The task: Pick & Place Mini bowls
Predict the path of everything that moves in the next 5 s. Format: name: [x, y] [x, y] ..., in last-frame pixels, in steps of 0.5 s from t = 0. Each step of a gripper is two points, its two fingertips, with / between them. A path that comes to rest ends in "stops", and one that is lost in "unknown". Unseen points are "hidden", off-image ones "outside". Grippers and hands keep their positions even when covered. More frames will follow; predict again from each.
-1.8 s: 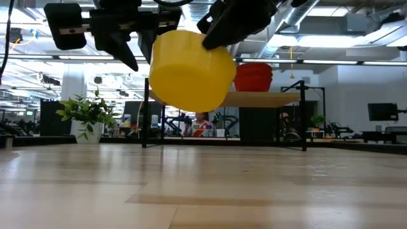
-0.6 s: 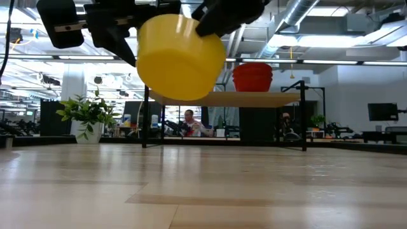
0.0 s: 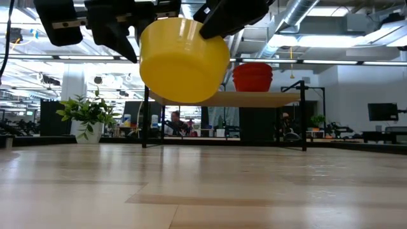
yellow mini bowl: [184, 60] [182, 57] [183, 57] [184, 57] [184, 58] [181, 57] [184, 55] [177, 68] [173, 76] [173, 80] [173, 72]
robot's left gripper: [146, 58]/[135, 60] [147, 56]/[136, 58] [148, 55]/[138, 57] [149, 55]/[138, 57] [150, 54]/[139, 56] [142, 57]/[141, 57] [146, 56]/[145, 56] [141, 65]/[141, 65] [134, 79]/[134, 79] [133, 82]/[133, 82] [147, 87]/[147, 87]
robot's right gripper: [203, 36]/[203, 36] [201, 34]/[201, 34] [201, 33]/[201, 33] [201, 33]/[201, 33] [202, 34]/[202, 34] [202, 34]/[202, 34] [197, 38]/[194, 41] [190, 33]/[186, 37] [190, 35]/[187, 39] [203, 15]/[200, 20] [253, 22]/[251, 27]

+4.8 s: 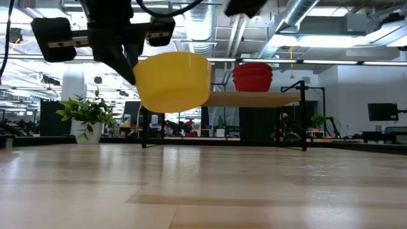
yellow mini bowl: [172, 81] [174, 57] [176, 32] [178, 18] [179, 44] [180, 65] [180, 68] [180, 71] [180, 75] [179, 79] [180, 82]
robot's left gripper: [135, 82]/[134, 82] [153, 65]/[152, 66] [160, 5]/[159, 5] [171, 12]/[171, 12] [173, 50]/[173, 50] [172, 60]/[172, 60] [172, 63]/[172, 63] [174, 66]/[173, 66] [170, 73]/[170, 73] stops
robot's right gripper: [228, 8]/[226, 13] [274, 33]/[273, 38] [262, 32]/[262, 37] [275, 59]/[275, 63] [273, 91]/[274, 93] stops

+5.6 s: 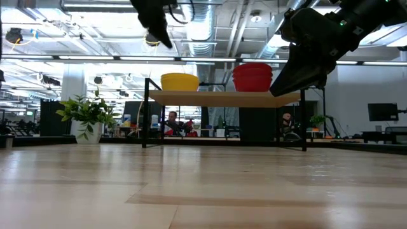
robot's left gripper: [170, 49]/[170, 49] outside outside [126, 16]/[125, 9] [122, 35]/[121, 27] [117, 37]/[116, 30] [117, 51]/[116, 44] [118, 54]/[116, 46] [109, 46]/[104, 37] [109, 50]/[104, 42] [109, 49]/[104, 41]
robot's right gripper: [271, 92]/[272, 95] [271, 92]/[272, 95] [255, 59]/[256, 64] outside/[283, 7] outside outside [368, 8]/[359, 16] [368, 9]/[359, 16] [361, 15]/[353, 22] [360, 27]/[352, 33] [360, 27]/[352, 33]

